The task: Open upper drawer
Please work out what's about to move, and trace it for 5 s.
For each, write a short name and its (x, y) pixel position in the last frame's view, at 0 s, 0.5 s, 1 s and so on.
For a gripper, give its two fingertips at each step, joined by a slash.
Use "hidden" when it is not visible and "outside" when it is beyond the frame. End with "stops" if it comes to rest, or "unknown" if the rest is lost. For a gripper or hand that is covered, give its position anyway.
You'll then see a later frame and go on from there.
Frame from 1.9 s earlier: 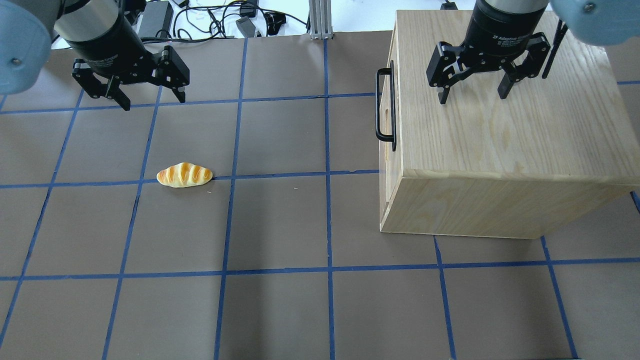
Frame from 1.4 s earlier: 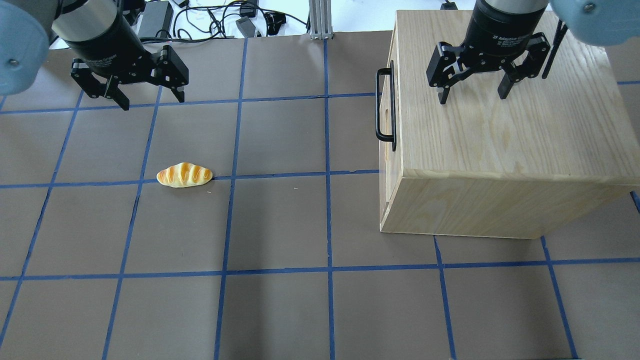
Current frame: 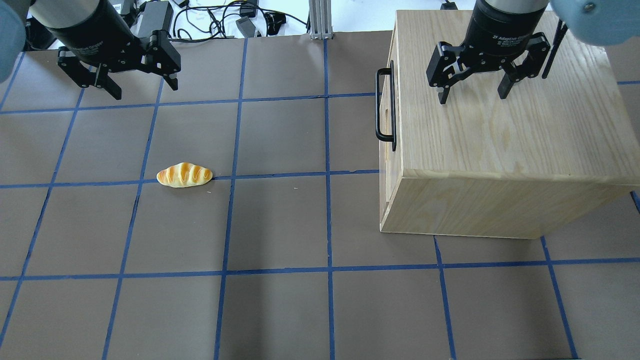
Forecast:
robot's left gripper: (122, 95)/(174, 86) (136, 99)/(186, 89) (182, 100)/(232, 89) (216, 93)/(264, 84) (258, 93)/(304, 84) (290, 96)/(335, 85) (315, 103)/(360, 91) (334, 111)/(378, 99) (338, 115)/(382, 104) (341, 120)/(384, 108) (340, 123)/(382, 112)

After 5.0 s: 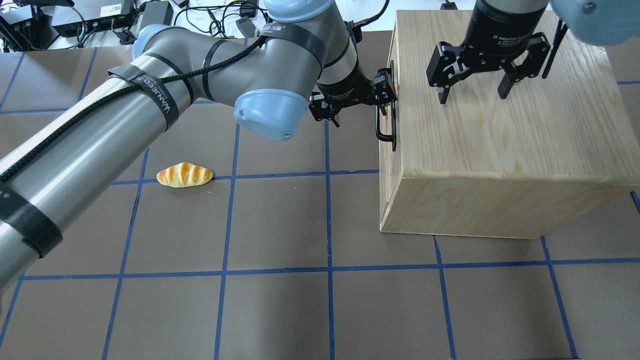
wooden drawer with black handle: (442, 110) (436, 110) (432, 110) (429, 110) (423, 110) (413, 110) (402, 110) (391, 110) (380, 110) (369, 110) (363, 110)
robot's left gripper: (340, 123)/(382, 112) (332, 120)/(374, 111) (329, 118)/(371, 109) (326, 116)/(369, 107) (321, 114)/(363, 106) (308, 108)/(350, 100) (299, 106)/(340, 97) (289, 106)/(330, 96) (279, 103)/(320, 92) (268, 101)/(310, 93) (260, 98)/(302, 91)

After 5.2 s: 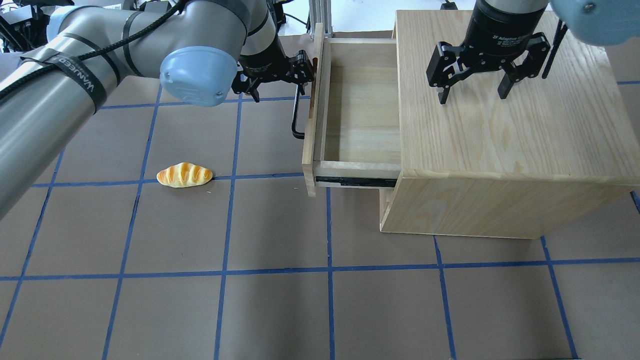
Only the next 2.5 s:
robot's left gripper: (259, 98)/(300, 91) (254, 97)/(297, 90) (225, 92)/(271, 83) (154, 89)/(203, 79) (122, 94)/(174, 87) (128, 100)/(179, 93)

